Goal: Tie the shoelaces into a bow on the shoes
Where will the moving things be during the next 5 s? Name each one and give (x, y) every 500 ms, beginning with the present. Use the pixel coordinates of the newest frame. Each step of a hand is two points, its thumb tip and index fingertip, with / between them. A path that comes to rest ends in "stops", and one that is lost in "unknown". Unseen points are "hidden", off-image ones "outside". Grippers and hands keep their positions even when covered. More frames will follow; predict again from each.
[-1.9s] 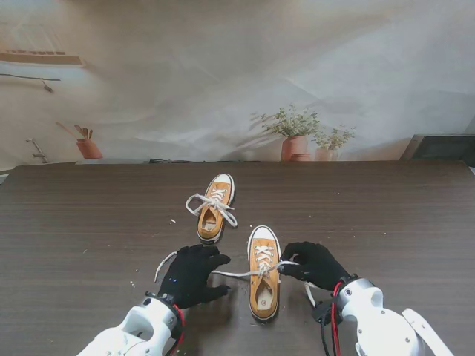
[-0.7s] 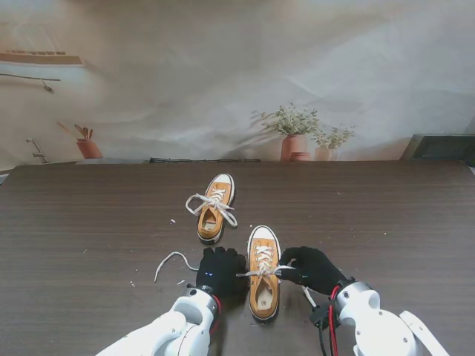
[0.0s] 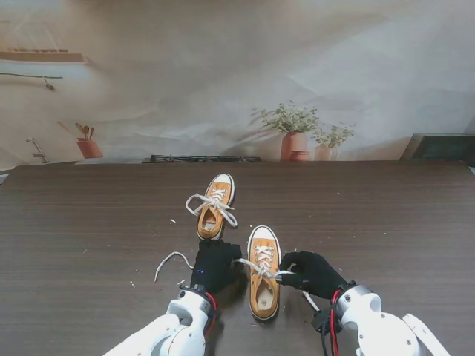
left robot hand: (242, 266)/(238, 251) (244, 261)/(236, 247) (242, 257)/(232, 245) (233, 260)/(223, 249) (226, 266)/(216, 257) (227, 265)/(218, 256) (228, 264)/(221, 254) (230, 264)/(223, 253) (235, 264)/(234, 248) (253, 266)/(256, 247) (265, 271)/(268, 252)
right robot hand: (276, 278)/(280, 269) (275, 280)/(278, 272) (279, 274)/(283, 268) (291, 269)/(296, 265) (301, 273)/(304, 268) (305, 272)/(306, 263) (303, 271)/(302, 262) (300, 270)/(298, 261) (301, 271)/(291, 252) (297, 271)/(283, 248) (289, 268)/(276, 247)

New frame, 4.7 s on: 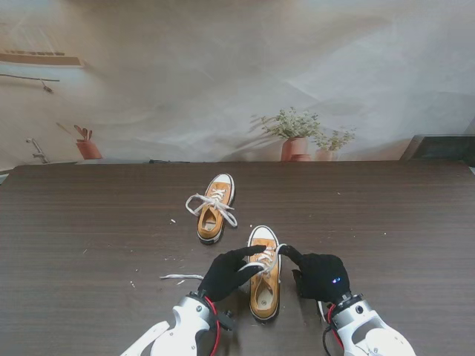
left robot hand: (262, 268)/(265, 248) (268, 273)/(270, 256) (273, 278)/(275, 263) (277, 281)/(277, 267) (276, 281)/(274, 268) (270, 278)/(266, 263) (245, 269)/(240, 261) (230, 290)/(230, 275) (217, 261)/(215, 248) (213, 304)/(215, 295) (232, 309)/(236, 300)
right robot hand: (294, 271)/(280, 249) (286, 266)/(273, 245) (279, 260)/(266, 241) (269, 254)/(259, 237) (259, 254)/(256, 235) (259, 254)/(255, 237) (264, 253)/(260, 237) (268, 252)/(264, 235) stops

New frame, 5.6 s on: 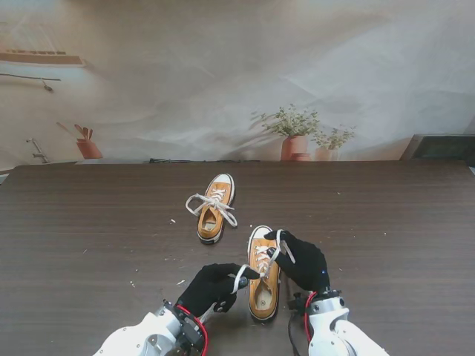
left robot hand: (246, 282)/(259, 276) (243, 273)/(251, 261) (242, 267)/(247, 249) (249, 268)/(252, 247) (249, 271)/(254, 247) (250, 273)/(255, 249) stops
right robot hand: (269, 251)/(265, 237) (262, 256)/(260, 244) (256, 262)/(256, 253) (250, 266)/(254, 258) (248, 269)/(254, 258) (249, 271)/(254, 259) (249, 274)/(254, 262) (252, 273)/(257, 262) (256, 271)/(260, 260) (259, 268)/(263, 258) (256, 274)/(260, 265)

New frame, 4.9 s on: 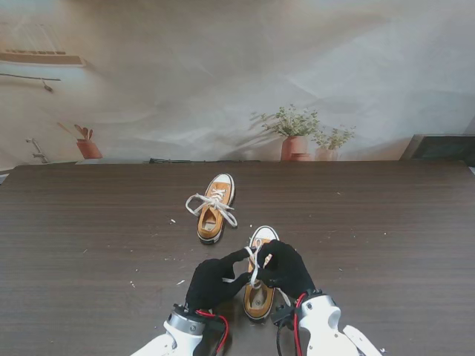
left robot hand: (251, 276)/(253, 251) (250, 271)/(254, 247) (251, 270)/(255, 250) (252, 273)/(253, 261) (248, 275)/(246, 268) (242, 276)/(240, 268) (235, 276)/(233, 269) (236, 274)/(235, 259) (242, 278)/(240, 264) (248, 277)/(247, 265) (247, 266)/(248, 260)
right robot hand: (256, 274)/(260, 265) (253, 276)/(259, 267) (252, 281)/(260, 271) (252, 286)/(260, 276) (254, 286)/(259, 276) (260, 282)/(262, 272) (266, 278)/(265, 268) (266, 277)/(265, 268) (264, 277)/(262, 268) (259, 278)/(260, 269) (254, 280)/(257, 272)

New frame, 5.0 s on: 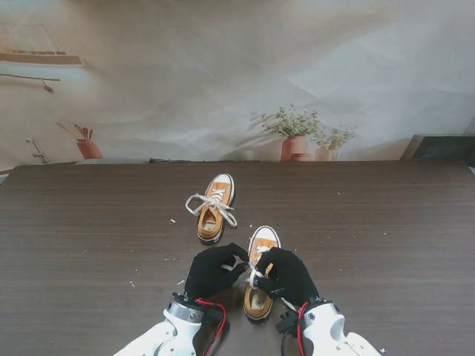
left robot hand: (247, 266)/(248, 260) (243, 266)/(242, 258) (244, 266)/(245, 256) (245, 265)/(247, 254) (242, 271)/(244, 255) (238, 279)/(239, 257) (235, 286)/(234, 258) (235, 284)/(232, 265) (235, 294)/(233, 269) (220, 289)/(218, 269) (221, 284)/(220, 266)

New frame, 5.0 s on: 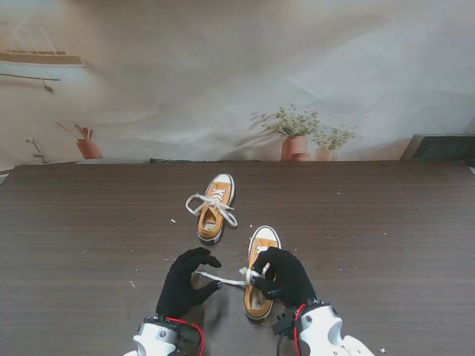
left robot hand: (221, 284)/(220, 266) (232, 282)/(233, 266) (244, 274)/(245, 266) (247, 266)/(246, 262) (249, 263)/(249, 259) (250, 259)/(253, 256) (237, 275)/(240, 260) (234, 290)/(236, 278) (238, 289)/(238, 280) (238, 289)/(240, 273) (238, 289)/(239, 278)

